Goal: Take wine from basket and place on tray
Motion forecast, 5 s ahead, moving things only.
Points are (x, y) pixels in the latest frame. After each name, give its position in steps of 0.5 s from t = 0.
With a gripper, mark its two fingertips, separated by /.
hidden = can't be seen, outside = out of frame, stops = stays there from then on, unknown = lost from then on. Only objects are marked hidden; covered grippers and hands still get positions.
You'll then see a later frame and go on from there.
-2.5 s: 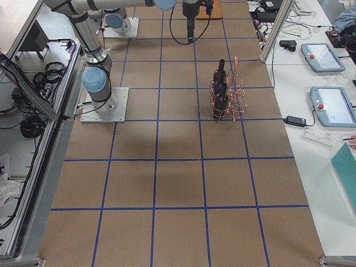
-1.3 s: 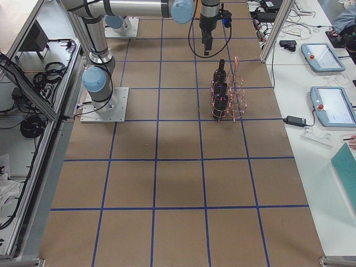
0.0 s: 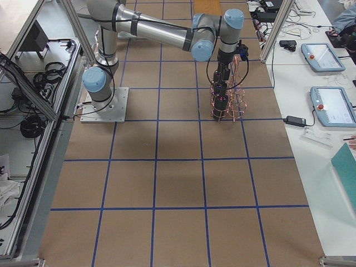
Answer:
dark wine bottle: (220, 91) (222, 86) (223, 81) (216, 70) (202, 58) (192, 53) (193, 49) (193, 46) (191, 44) stops
robot's right gripper: (220, 71)/(222, 83) (221, 76)/(222, 80) (224, 71)/(225, 75) (220, 51)/(220, 55) (203, 37)/(203, 41) (195, 36)/(193, 39) (195, 33)/(194, 36) (195, 29)/(193, 32) (192, 26)/(190, 29) stops

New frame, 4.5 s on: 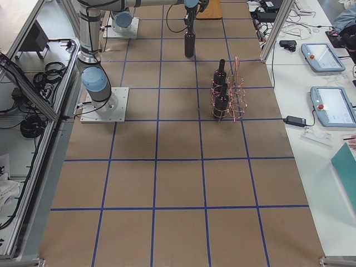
dark wine bottle: (190, 42) (190, 42) (190, 42) (190, 42) (190, 42) (190, 42) (190, 42) (190, 42) (192, 39) (196, 34) (200, 28)
robot's left gripper: outside outside outside outside outside (193, 5)/(192, 11) (192, 17)/(192, 24) (193, 22)/(192, 29) (193, 24)/(192, 30) (191, 27)/(191, 29) (196, 19)/(196, 22)
robot's right gripper: (192, 27)/(189, 29) (193, 25)/(190, 30) (196, 20)/(190, 29) (198, 20)/(194, 30) (197, 29)/(197, 40) (197, 32)/(198, 43) stops

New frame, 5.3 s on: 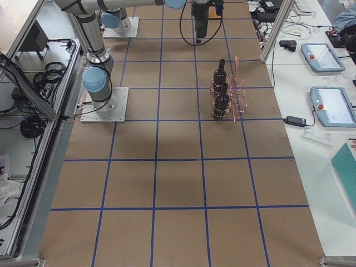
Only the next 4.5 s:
dark wine bottle: (202, 24) (205, 13) (207, 5) stops
robot's left gripper: (203, 6)/(203, 8) outside outside outside outside outside outside outside outside outside

